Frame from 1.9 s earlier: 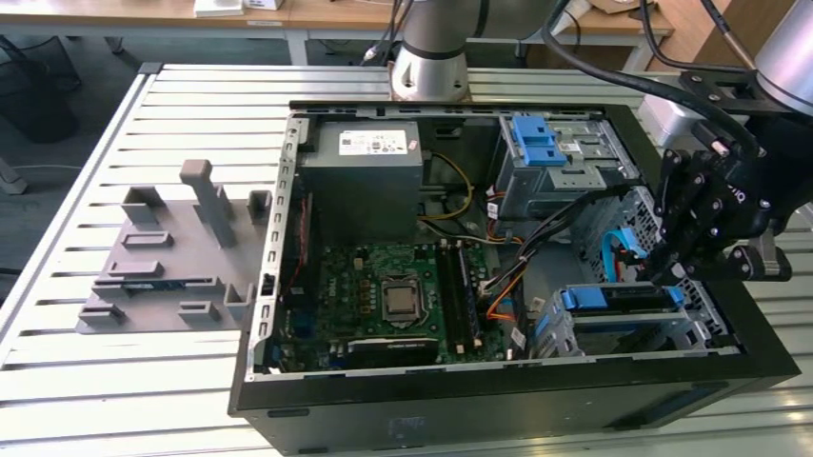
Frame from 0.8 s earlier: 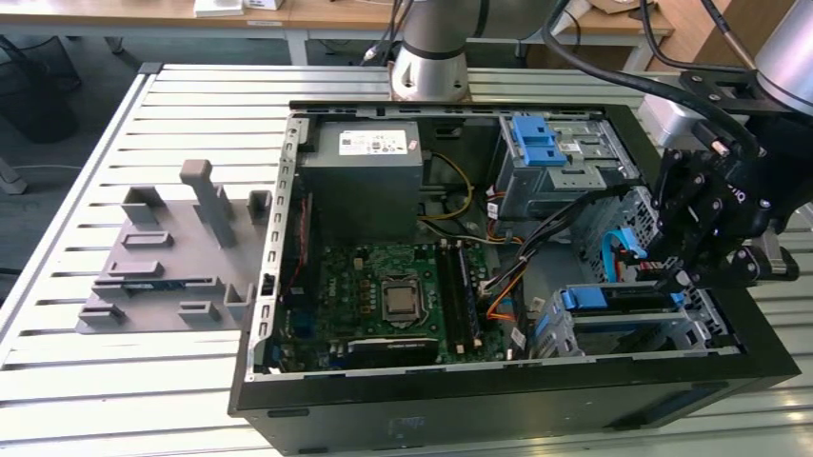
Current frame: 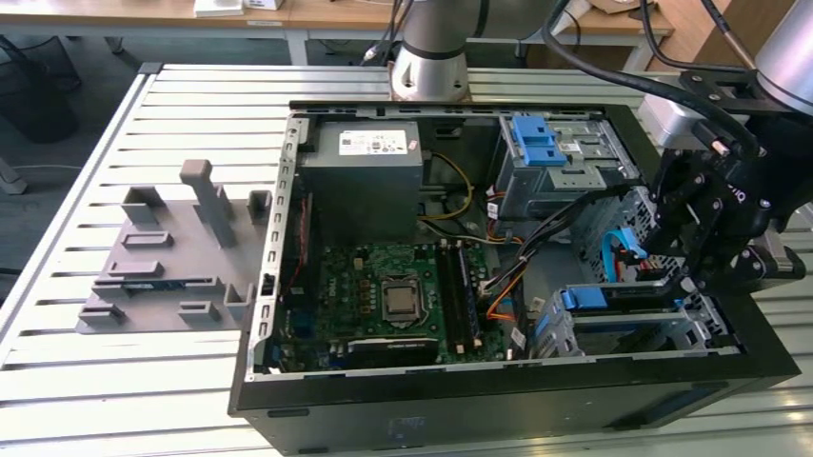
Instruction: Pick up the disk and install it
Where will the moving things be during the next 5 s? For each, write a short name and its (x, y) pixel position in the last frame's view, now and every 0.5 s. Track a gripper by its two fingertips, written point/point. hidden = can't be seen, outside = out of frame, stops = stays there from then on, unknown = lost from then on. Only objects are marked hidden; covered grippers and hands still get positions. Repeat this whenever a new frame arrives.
gripper: (653, 257)/(670, 291) (652, 253)/(672, 294) (653, 257)/(669, 291) (657, 268)/(663, 281) stops

